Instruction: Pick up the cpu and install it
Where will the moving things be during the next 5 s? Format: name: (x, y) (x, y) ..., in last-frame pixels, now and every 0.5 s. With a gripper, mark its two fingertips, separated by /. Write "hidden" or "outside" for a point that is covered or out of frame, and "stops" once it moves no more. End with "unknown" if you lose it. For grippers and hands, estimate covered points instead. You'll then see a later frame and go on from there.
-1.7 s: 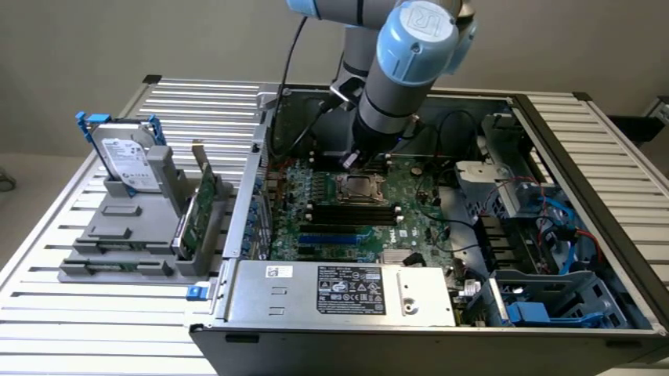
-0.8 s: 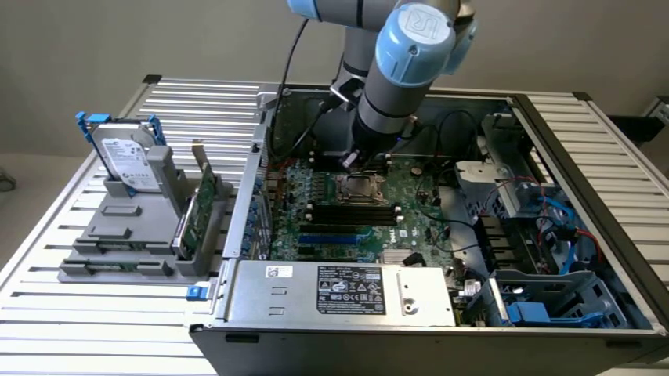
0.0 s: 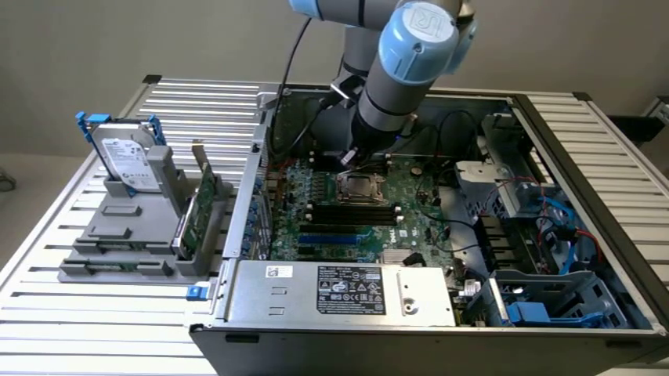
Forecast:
gripper: (358, 165)/(357, 165) (358, 157)/(358, 158) (357, 156)/(356, 156) (355, 155)/(355, 155) (353, 156)/(353, 156) (349, 156)/(349, 156) stops

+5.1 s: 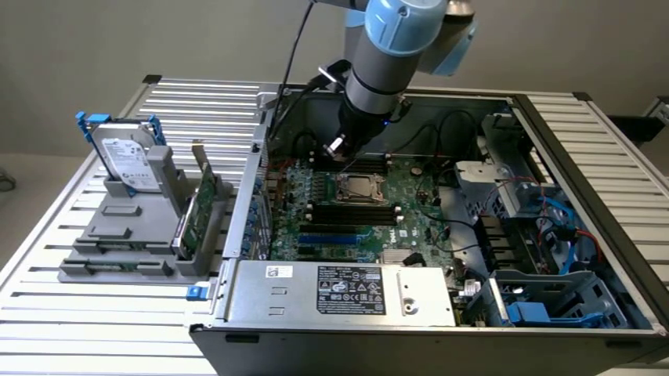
gripper: (346, 159)/(346, 160) (348, 160)/(347, 160) (351, 160)/(350, 160) (353, 161)/(352, 161) (355, 161)/(355, 161) (356, 162)/(356, 162) (357, 163)/(357, 164) (358, 165)/(358, 165) (360, 166)/(360, 166) stops

